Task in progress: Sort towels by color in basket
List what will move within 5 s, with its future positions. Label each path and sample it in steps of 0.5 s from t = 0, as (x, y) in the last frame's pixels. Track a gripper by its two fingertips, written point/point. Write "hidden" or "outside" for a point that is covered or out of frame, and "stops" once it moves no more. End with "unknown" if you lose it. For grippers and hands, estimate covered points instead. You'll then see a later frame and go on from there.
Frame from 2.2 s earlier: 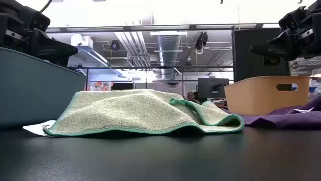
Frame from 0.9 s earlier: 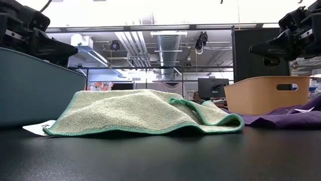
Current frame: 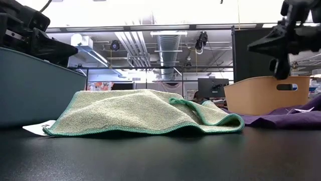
purple towel: (286, 115) (286, 115) (286, 115) (287, 116) (263, 90) (229, 53) (259, 77) (268, 95) hidden hidden hidden
right gripper: (248, 46)/(248, 50) (269, 67)/(272, 67) (298, 101)/(303, 98) (310, 115)/(314, 113) (283, 78)/(287, 78) (245, 25)/(249, 26) (261, 66)/(265, 66) (260, 99)/(264, 99) (257, 97)/(263, 97) (247, 94)/(261, 96) (244, 43)/(252, 47)

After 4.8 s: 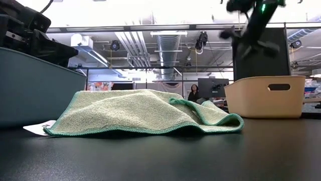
navy blue towel: hidden hidden hidden hidden (313, 119) (271, 59) (266, 59) (261, 58) (239, 59) (228, 57) (235, 66)
left gripper: (78, 51)/(78, 53) (78, 51)/(78, 53) (78, 51)/(78, 53) (78, 49)/(78, 51) (80, 23)/(83, 27) (79, 20)/(82, 25) (86, 15)/(88, 21) (93, 11)/(95, 16) (106, 11)/(106, 15) (112, 11)/(111, 15) (114, 11)/(113, 15)
right gripper: (235, 59)/(245, 60) (261, 9)/(267, 20) outside outside outside outside outside (249, 44)/(253, 45) (228, 48)/(231, 50) (220, 44)/(223, 46) (230, 55)/(233, 57)

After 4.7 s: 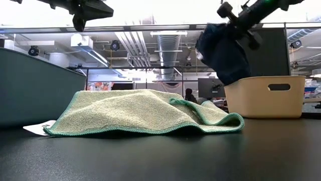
navy blue towel: (225, 56) (241, 72) (254, 85) (257, 90) stops
left gripper: (113, 11)/(112, 16) (115, 11)/(114, 15) (116, 10)/(115, 14) (116, 9)/(115, 14) (116, 11)/(115, 15) (111, 25)/(110, 29) (110, 26)/(109, 31) (111, 27)/(110, 33) (108, 22)/(109, 31) (108, 14)/(112, 29) (130, 29)/(130, 46)
right gripper: (220, 40)/(223, 43) (236, 65)/(240, 67) (251, 87)/(255, 88) (257, 97)/(262, 97) (254, 98)/(266, 99) (246, 66)/(262, 71) (247, 82)/(263, 85) (247, 91)/(262, 93) (224, 56)/(237, 61) (195, 20)/(205, 31) outside

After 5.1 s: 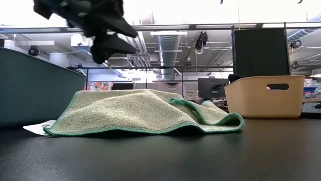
yellow-green towel with green trim: (142, 113) (142, 113) (146, 110) (156, 84) (128, 28) (61, 28) (46, 30) (19, 44) (20, 62) (20, 78) hidden
left gripper: (137, 35)/(136, 51) (162, 73)/(157, 80) (184, 96)/(176, 96) (191, 67)/(183, 66) outside outside outside (20, 12)/(13, 12) (36, 47)/(32, 47) (29, 67)/(36, 68) (29, 63)/(38, 66)

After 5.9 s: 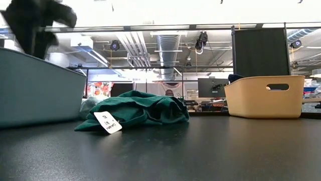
pale yellow-green towel: hidden hidden hidden hidden hidden (99, 98) (105, 64) (102, 30) (45, 32) (52, 39) (35, 42)
left gripper: (29, 56)/(40, 63) (60, 67)/(74, 70) (86, 78)/(102, 78) (95, 96)/(110, 95) (94, 105)/(108, 103) (98, 87)/(102, 86) (109, 41)/(112, 39) outside outside outside outside

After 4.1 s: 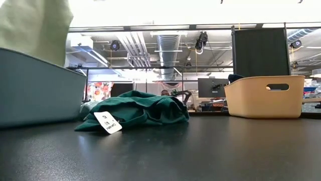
pale yellow-green towel: (33, 33) (56, 40) (30, 43) (21, 54) hidden hidden hidden hidden hidden hidden hidden
light teal towel: (102, 110) (102, 110) (102, 110) (102, 110) (102, 110) (102, 110) (102, 110) (102, 110) (102, 110) (103, 109) (119, 82)
left gripper: outside outside outside (6, 30)/(12, 29) (23, 68)/(30, 69) (32, 57)/(41, 61) (42, 45)/(52, 53) (61, 44)/(71, 52) (105, 84)/(113, 80) (104, 108)/(113, 108) (113, 97)/(117, 96)

